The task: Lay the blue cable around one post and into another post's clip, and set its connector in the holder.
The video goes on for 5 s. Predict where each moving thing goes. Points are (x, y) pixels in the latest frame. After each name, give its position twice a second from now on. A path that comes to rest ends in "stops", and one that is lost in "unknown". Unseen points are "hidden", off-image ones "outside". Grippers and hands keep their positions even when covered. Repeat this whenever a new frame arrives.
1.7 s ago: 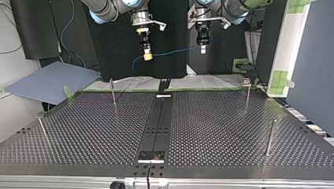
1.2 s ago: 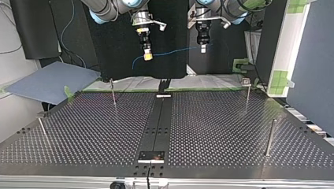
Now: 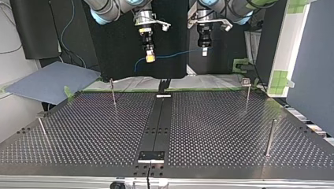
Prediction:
blue cable with connector: (168, 56) (168, 60) (169, 68) (171, 76) (184, 82) (201, 87) (213, 93) (221, 100) (232, 110) (243, 122) (237, 122)
robot's left gripper: (204, 55) (211, 58) (213, 72) (227, 83) (249, 94) (274, 102) (302, 105) (305, 119) (325, 141) outside (323, 154)
robot's right gripper: (151, 59) (147, 62) (148, 69) (142, 79) (145, 82) (157, 86) (165, 95) (171, 101) (176, 109) (179, 118) (177, 121)

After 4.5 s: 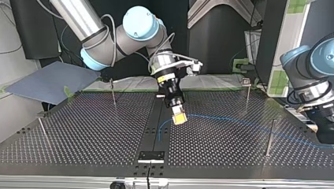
blue cable with connector: (243, 122) (237, 122) (230, 122) (226, 121) (224, 119) (219, 117) (214, 115) (210, 114) (208, 115) (208, 115) (204, 113)
robot's left gripper: outside (323, 154) (310, 151) (306, 149) (299, 146) (291, 141) (279, 136) (274, 135) (273, 135) (276, 132) (277, 132)
robot's right gripper: (179, 118) (177, 121) (175, 122) (177, 120) (177, 119) (177, 117) (176, 111) (172, 108) (166, 105) (161, 103) (152, 99)

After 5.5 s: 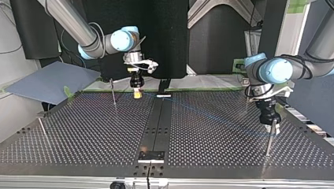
blue cable with connector: (198, 111) (189, 114) (185, 112) (182, 108) (181, 96) (179, 95) (177, 97) (176, 96) (179, 94) (179, 94) (175, 93)
robot's left gripper: (273, 132) (264, 130) (263, 129) stops
robot's right gripper: (139, 94) (119, 91) (99, 88) (91, 77) (92, 63) (88, 64) (86, 65) (85, 58) (94, 58) (91, 63) (82, 71)

